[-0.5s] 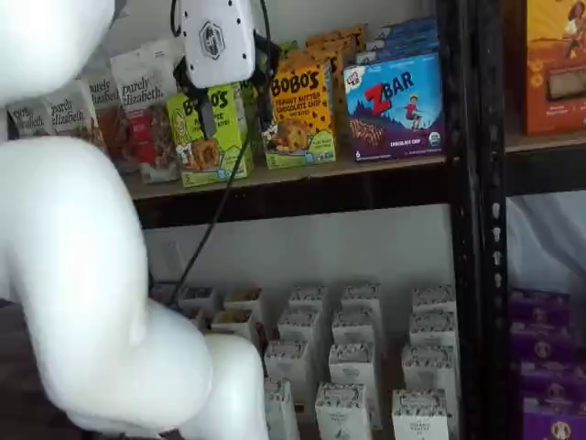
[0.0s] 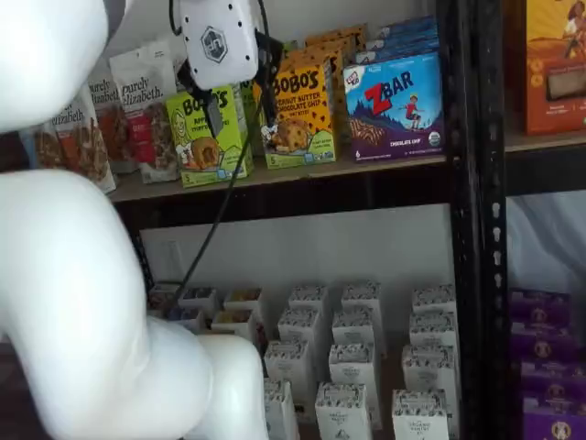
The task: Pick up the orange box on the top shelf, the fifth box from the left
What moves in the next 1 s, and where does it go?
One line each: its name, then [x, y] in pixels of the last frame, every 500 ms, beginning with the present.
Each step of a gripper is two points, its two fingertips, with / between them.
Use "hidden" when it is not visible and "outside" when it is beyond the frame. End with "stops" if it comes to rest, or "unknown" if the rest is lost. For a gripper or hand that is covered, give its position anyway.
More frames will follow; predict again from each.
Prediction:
gripper: [222, 129]/[273, 120] [235, 103]/[284, 93] [250, 56]/[297, 47]

